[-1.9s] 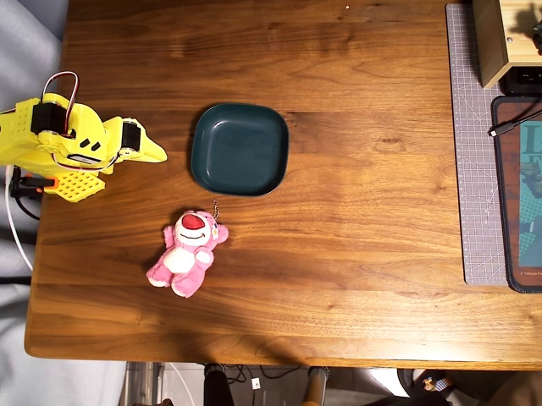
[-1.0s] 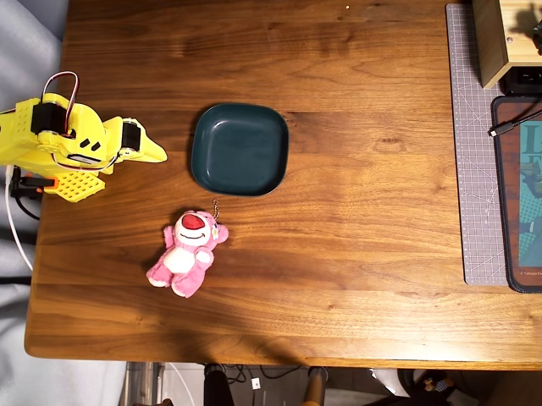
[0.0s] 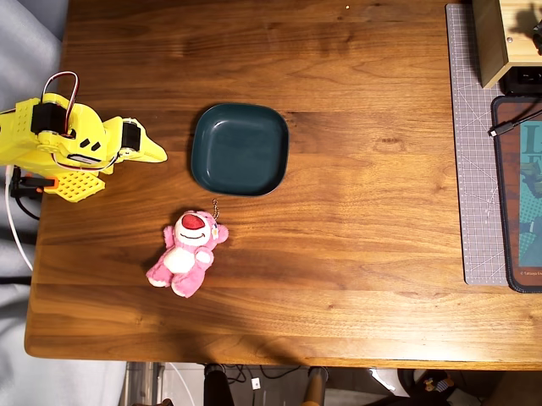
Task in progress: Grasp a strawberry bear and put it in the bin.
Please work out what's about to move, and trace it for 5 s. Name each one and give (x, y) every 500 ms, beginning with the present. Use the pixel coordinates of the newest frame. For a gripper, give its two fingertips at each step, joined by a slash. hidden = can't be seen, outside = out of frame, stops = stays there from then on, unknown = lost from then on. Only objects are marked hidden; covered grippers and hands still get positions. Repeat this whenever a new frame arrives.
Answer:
yellow gripper: (166, 157)/(163, 158) (166, 157)/(163, 157) (166, 154)/(163, 156) (174, 160)/(171, 161) (195, 197)/(172, 189) (202, 230)/(162, 212) (206, 246)/(159, 223) (216, 259)/(163, 233) (216, 270)/(166, 240) (219, 273)/(174, 244) (211, 257)/(176, 241)

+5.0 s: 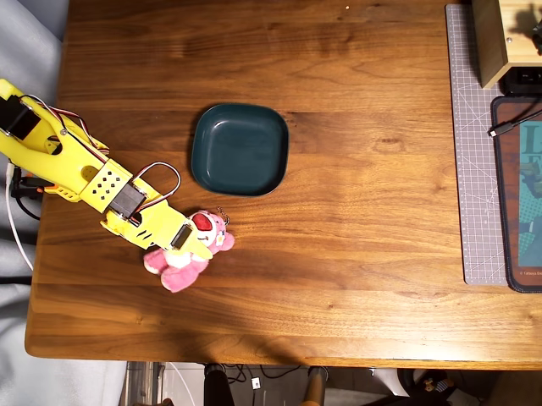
pink plush bear: (189, 250) (185, 247) (187, 213) (194, 183) (221, 163) (233, 131) (248, 121) (241, 136) (246, 150) (253, 156) (252, 155)
yellow gripper: (211, 257)/(176, 241) (196, 250)/(177, 241) (198, 215)/(180, 207) (205, 182)/(188, 177) (232, 159)/(215, 155) (243, 127)/(227, 125) (257, 117)/(241, 115) (251, 132)/(235, 130) (257, 145)/(232, 138) (256, 148)/(233, 140) (208, 133)/(204, 133)

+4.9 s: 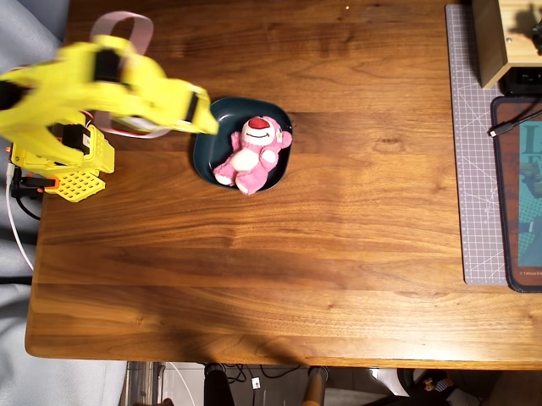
yellow gripper: (217, 130)/(213, 130) (174, 145)/(169, 145) (169, 156)/(166, 156) stops

